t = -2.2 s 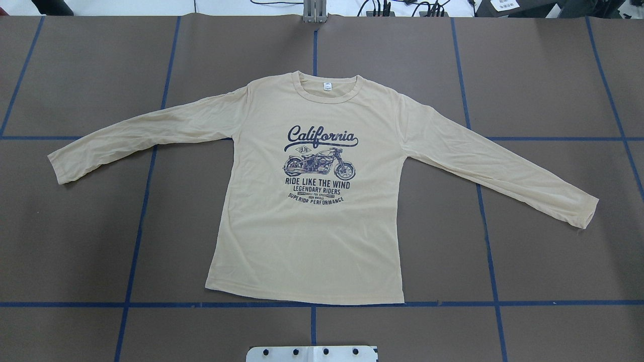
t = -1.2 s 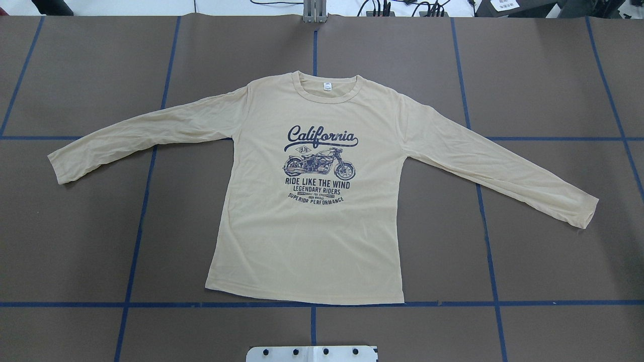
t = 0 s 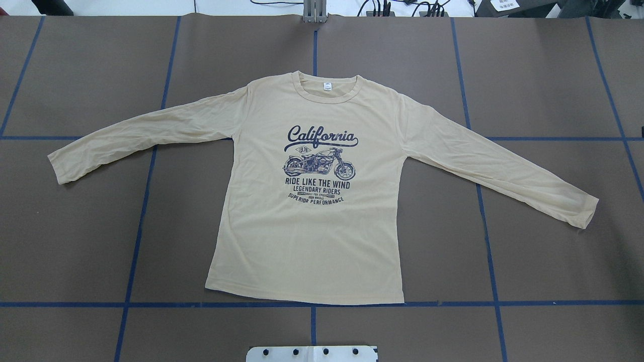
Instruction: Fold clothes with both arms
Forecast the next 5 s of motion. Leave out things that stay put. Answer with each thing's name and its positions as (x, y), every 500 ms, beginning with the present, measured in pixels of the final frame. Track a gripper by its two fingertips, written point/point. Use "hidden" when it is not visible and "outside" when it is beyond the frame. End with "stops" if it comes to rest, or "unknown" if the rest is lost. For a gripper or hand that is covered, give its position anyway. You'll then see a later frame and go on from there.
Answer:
cream long-sleeve printed shirt: (318, 181) (318, 181) (318, 181) (318, 181) (318, 181) (318, 181) (318, 181) (318, 181) (315, 180) (306, 179) (296, 178)
robot's right gripper: (643, 133)/outside (610, 174)/outside (603, 190)/(633, 192) (585, 194)/(608, 195) (582, 198)/(603, 199) (583, 200)/(602, 201) (588, 201)/(594, 201) (584, 197)/(584, 197) (551, 148)/(551, 148) (458, 73)/(458, 73) (327, 48)/(327, 48)

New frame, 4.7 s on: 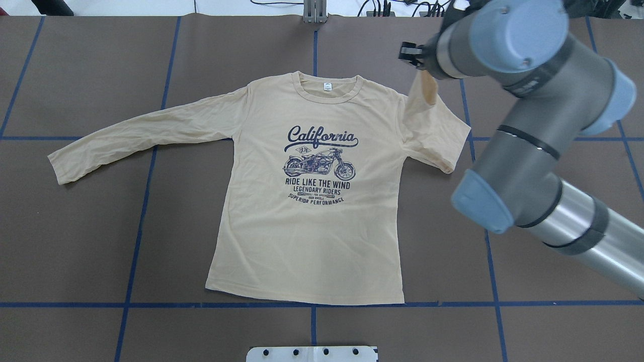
robot's left gripper: outside outside outside outside outside (21, 78)/(55, 98) (46, 119)/(77, 140) (52, 151)/(82, 170) (51, 163)/(75, 177) (52, 172)/(71, 183) (62, 179)/(66, 181)
robot's right gripper: (416, 64)/(417, 64) (295, 43)/(296, 44) (250, 57)/(250, 57) (211, 52)/(235, 62) (247, 36)/(289, 50) (374, 51)/(420, 55) (505, 69)/(553, 62) (580, 97)/(624, 87) stops

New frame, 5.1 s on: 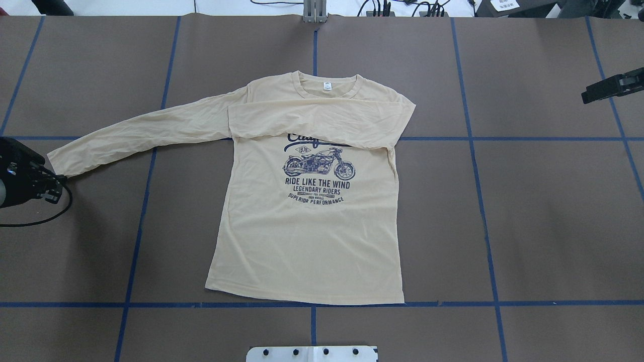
cream long-sleeve printed shirt: (292, 182) (294, 182) (299, 182) (307, 183) (311, 185) (314, 187) stops
robot's left gripper: (64, 179)/(66, 181) (72, 173)/(73, 173) (115, 118)/(115, 118) (180, 56)/(180, 56) (278, 30)/(278, 30) (355, 69)/(356, 69) (408, 90)/(414, 89) (386, 96)/(427, 97) (279, 120)/(316, 133) (176, 156)/(213, 171) (142, 210)/(178, 219)
robot's right gripper: (584, 99)/(628, 89) (583, 98)/(627, 88) (583, 98)/(627, 88) (582, 97)/(626, 87) (579, 93)/(623, 84) (576, 89)/(621, 81) (574, 89)/(618, 81) (549, 86)/(592, 81) (464, 104)/(506, 107) (407, 171)/(448, 179) (402, 243)/(443, 252)

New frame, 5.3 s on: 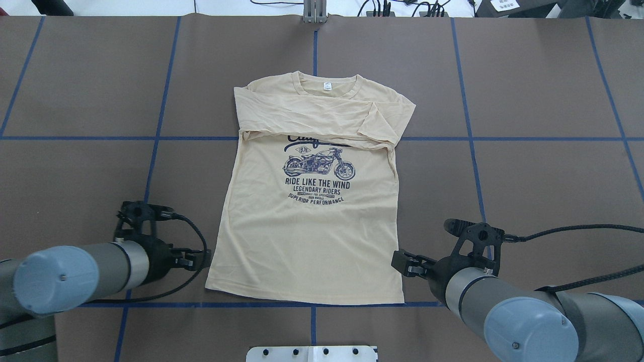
robot's left gripper: (172, 246)/(206, 252) (210, 266)/(233, 270) (206, 269)/(227, 273) (204, 271)/(223, 275) (205, 274)/(222, 278) (207, 280)/(222, 283) (216, 282)/(217, 282) stops
robot's right gripper: (400, 254)/(442, 263) (399, 254)/(440, 263) (397, 255)/(439, 263) (397, 255)/(439, 263) (398, 256)/(439, 264) (397, 258)/(439, 266) (396, 262)/(438, 269) (391, 282)/(428, 289) (389, 295)/(408, 298) (390, 296)/(407, 299) (390, 296)/(403, 298)

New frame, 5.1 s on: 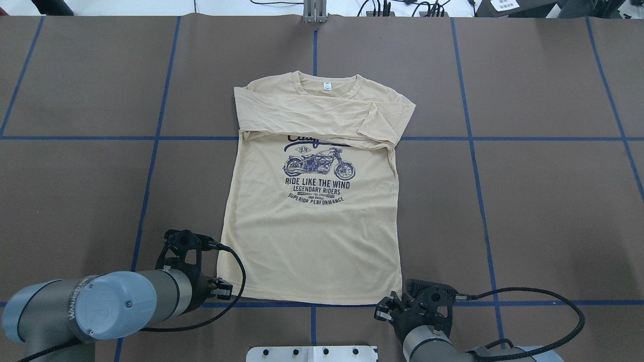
cream long-sleeve printed shirt: (316, 188) (317, 188) (313, 217) (309, 241) (305, 240) (303, 214) (302, 195) stops
robot's left gripper: (219, 282)/(220, 282) (220, 281)/(221, 281) (216, 297)/(217, 297) (193, 350)/(194, 350) (218, 292)/(219, 292) (207, 194)/(208, 194) (205, 148)/(206, 149) (217, 141)/(218, 141) (214, 138)/(221, 139) (187, 154)/(224, 161) (206, 216)/(243, 220)
robot's right gripper: (391, 296)/(402, 298) (393, 288)/(394, 288) (404, 287)/(405, 288) (430, 327)/(431, 327) (395, 276)/(396, 276) (390, 193)/(391, 194) (390, 147)/(391, 147) (379, 133)/(380, 133) (371, 126)/(386, 130) (383, 112)/(421, 118) (420, 110)/(458, 111)

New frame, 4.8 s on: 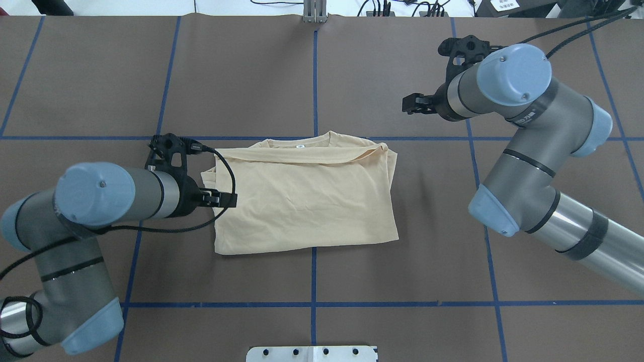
cream long-sleeve printed shirt: (302, 194) (302, 194) (302, 194) (302, 194) (299, 191) (282, 177) (249, 144) (238, 134) stops
robot's left gripper: (195, 191)/(232, 196) (211, 232)/(246, 237) (214, 241)/(245, 246) (224, 244)/(240, 247) (219, 230)/(220, 230) (183, 150)/(184, 150) (190, 71)/(191, 72) (179, 44)/(197, 54) (161, 46)/(192, 64) stops
robot's right gripper: (408, 111)/(446, 114) (424, 109)/(461, 111) (425, 109)/(462, 111) (425, 110)/(463, 111) (424, 110)/(462, 112) (423, 110)/(461, 112) (422, 110)/(459, 111) (400, 111)/(437, 116) (320, 123)/(353, 133) (283, 145)/(303, 152) (288, 152)/(302, 156)

